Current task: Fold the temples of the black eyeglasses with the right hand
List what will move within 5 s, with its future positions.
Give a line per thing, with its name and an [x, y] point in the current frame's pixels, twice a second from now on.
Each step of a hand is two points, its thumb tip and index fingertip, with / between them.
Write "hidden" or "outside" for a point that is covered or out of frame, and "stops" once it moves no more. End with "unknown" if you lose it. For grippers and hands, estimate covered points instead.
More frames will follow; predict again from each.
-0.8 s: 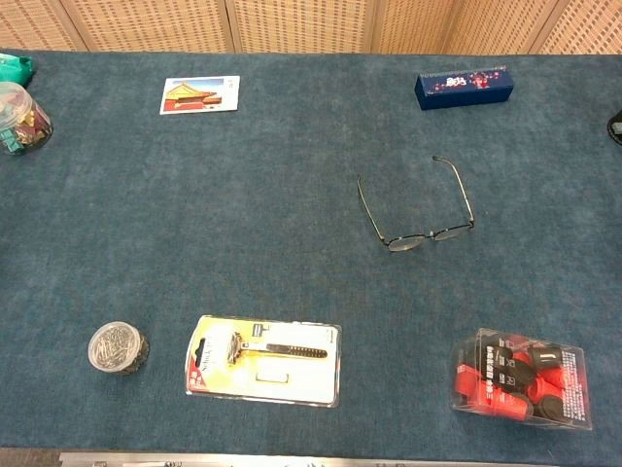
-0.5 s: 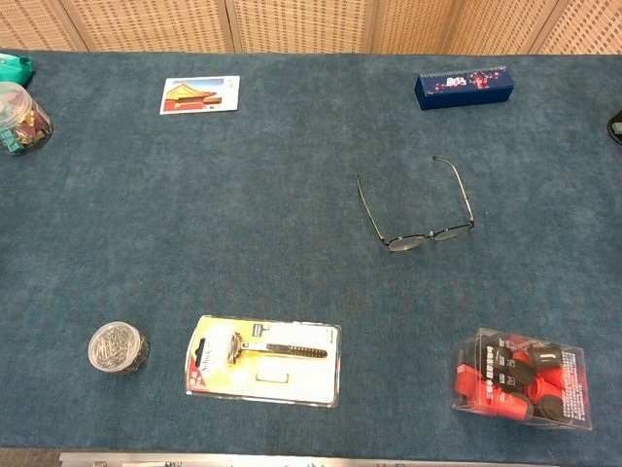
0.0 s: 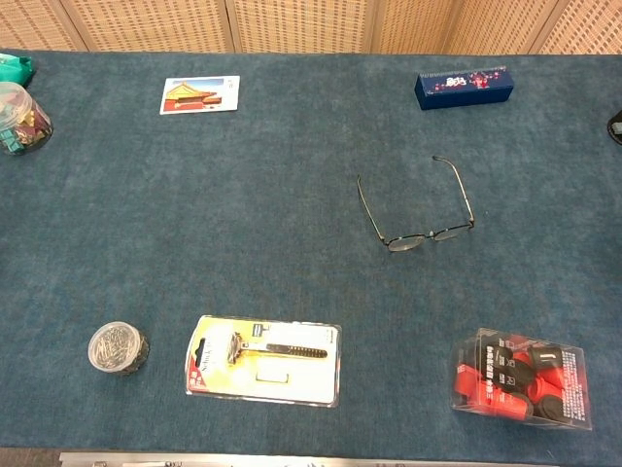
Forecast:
black wire-frame eyeglasses: [419, 212] [419, 212] [419, 212] [419, 212] [419, 212] [426, 217] [435, 226] [446, 240] stops
right five-fingered robot hand: outside [602, 169]/[584, 61] [524, 174]/[488, 87] [474, 201]/[435, 122] [456, 215]/[416, 137] [454, 231]/[410, 153] [453, 242]/[405, 162] [455, 229]/[407, 138] [473, 183]/[431, 72] [535, 155]/[506, 42] [520, 182]/[489, 79]

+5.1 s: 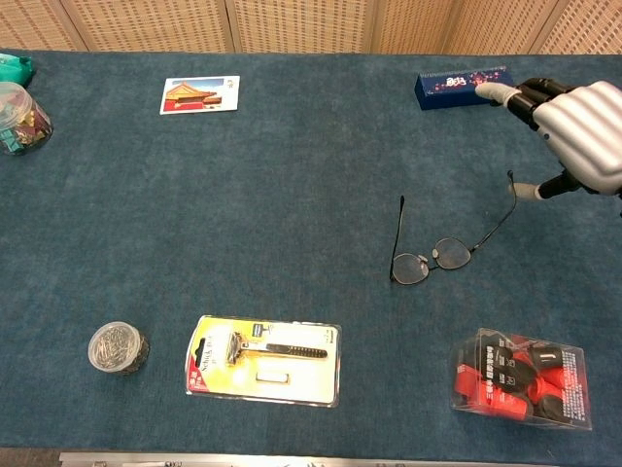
black wire-frame eyeglasses: [445, 240] [431, 252] [441, 260] [447, 255] [450, 252] [450, 252] [451, 252] [453, 255] [454, 258] [456, 261] [459, 263]
right five-fingered robot hand: [511, 189]/[478, 90] [463, 232]/[421, 143] [454, 253]/[407, 174] [456, 234]/[412, 148] [453, 208]/[407, 106] [428, 202]/[376, 90] [405, 227]/[347, 132] [431, 232]/[379, 146] [451, 242]/[404, 163] [463, 244]/[420, 167] [505, 213]/[469, 119]

